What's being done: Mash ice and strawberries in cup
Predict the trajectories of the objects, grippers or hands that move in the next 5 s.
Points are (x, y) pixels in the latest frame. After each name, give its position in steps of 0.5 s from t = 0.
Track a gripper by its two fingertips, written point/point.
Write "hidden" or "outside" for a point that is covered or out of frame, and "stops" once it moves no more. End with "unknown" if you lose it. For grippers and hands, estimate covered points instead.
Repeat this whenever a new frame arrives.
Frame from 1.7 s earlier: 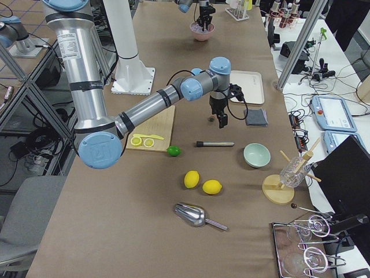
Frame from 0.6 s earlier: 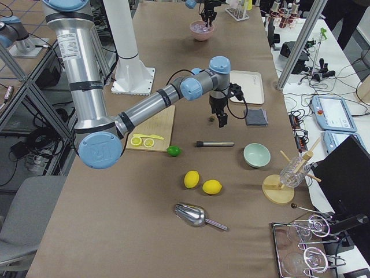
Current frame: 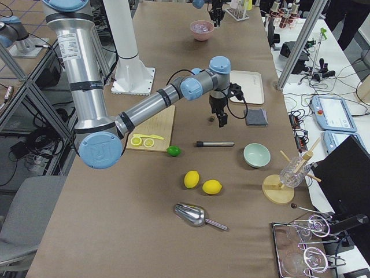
clear ice cube: (217, 25) (214, 38) (210, 50) (203, 60) (199, 65) hidden hidden hidden hidden hidden hidden
robot's left gripper: (218, 28)/(215, 28) (217, 37)/(214, 37) (211, 51)/(208, 52) (205, 62)/(202, 62) (201, 67)/(198, 67) (199, 69)/(196, 70) (201, 68)/(194, 69) (208, 61)/(200, 63) (219, 47)/(211, 50) (226, 32)/(218, 36) (229, 12)/(222, 15)
robot's right gripper: (214, 114)/(221, 126) (215, 113)/(222, 126) (215, 114)/(222, 126) (215, 113)/(222, 126) (215, 113)/(222, 125) (215, 113)/(222, 125) (215, 113)/(222, 125) (214, 112)/(222, 124) (214, 109)/(222, 122) (213, 105)/(222, 116) (215, 96)/(224, 107)

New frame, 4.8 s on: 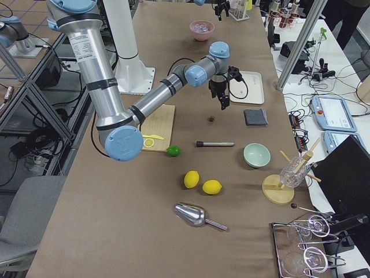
small red strawberry: (212, 119) (212, 119) (212, 119) (212, 119) (212, 119) (212, 119) (212, 119) (213, 117) (218, 110) (222, 104) (221, 90)
robot's left gripper: (228, 18)/(221, 22) (231, 1)/(224, 5) outside outside outside outside outside outside outside outside outside
robot's right gripper: (215, 98)/(223, 109) (217, 97)/(226, 107) (224, 100)/(232, 110) (222, 106)/(228, 117) (217, 110)/(221, 121) (212, 112)/(216, 123) (212, 114)/(214, 122) (211, 116)/(213, 122) (213, 116)/(215, 120) (220, 104)/(222, 108) (222, 85)/(224, 89)

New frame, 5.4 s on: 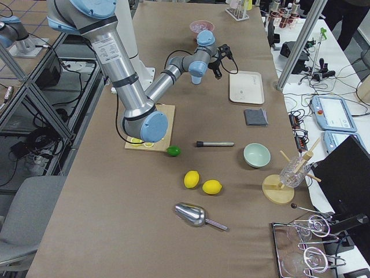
small red strawberry: (219, 78) (212, 74) (204, 71) hidden hidden hidden hidden hidden hidden hidden hidden
robot's right gripper: (217, 75)/(219, 79) (209, 69)/(212, 73) (201, 68)/(204, 71) (198, 67)/(200, 70) (198, 68)/(200, 71) (195, 65)/(201, 71) (199, 64)/(207, 73) (216, 75)/(223, 86) (230, 89)/(236, 103) (231, 106)/(236, 119) (227, 125)/(229, 139)

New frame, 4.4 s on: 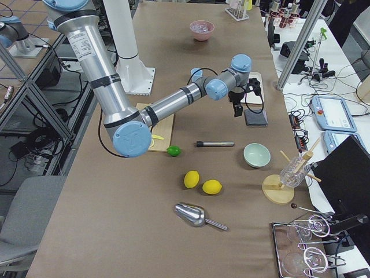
steel muddler with black tip: (215, 144) (215, 144) (215, 144) (215, 144) (215, 144) (215, 144) (216, 144) (219, 142) (222, 141) (226, 131) (231, 108)
robot's right gripper: (232, 103)/(236, 116) (227, 123)/(230, 136) (225, 133)/(227, 146) (222, 135)/(225, 148) (223, 137)/(226, 149) (223, 138)/(226, 149) (222, 140)/(224, 151) (222, 142)/(224, 151) (225, 143)/(226, 147) (235, 135)/(236, 139) (240, 109)/(242, 113)

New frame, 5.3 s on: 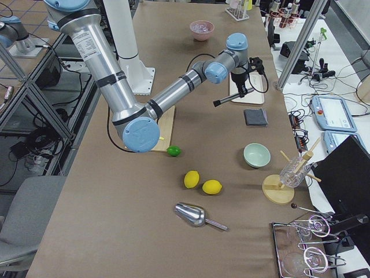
steel muddler with black tip: (234, 97) (235, 82) (235, 68) (236, 53) (228, 49) (221, 48) (215, 50) (209, 51) (207, 52) (206, 53) (205, 54)
robot's right gripper: (241, 93)/(242, 97) (245, 74)/(247, 78) (246, 63)/(248, 66) (243, 47)/(246, 50) (235, 41)/(238, 45) (222, 41)/(224, 44) (214, 44)/(216, 47) (211, 46)/(213, 48) (209, 42)/(211, 45) (209, 46)/(211, 49) (208, 48)/(209, 50)

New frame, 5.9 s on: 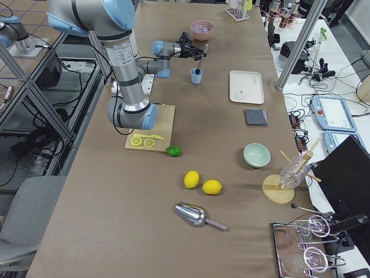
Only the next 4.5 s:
robot's right gripper: (205, 53)/(207, 56) (205, 55)/(206, 57) (206, 52)/(207, 55) (209, 46)/(211, 49) (209, 49)/(210, 51) (205, 51)/(207, 53) (202, 53)/(204, 56) (203, 55)/(205, 57) (204, 55)/(206, 58) (206, 54)/(208, 56)

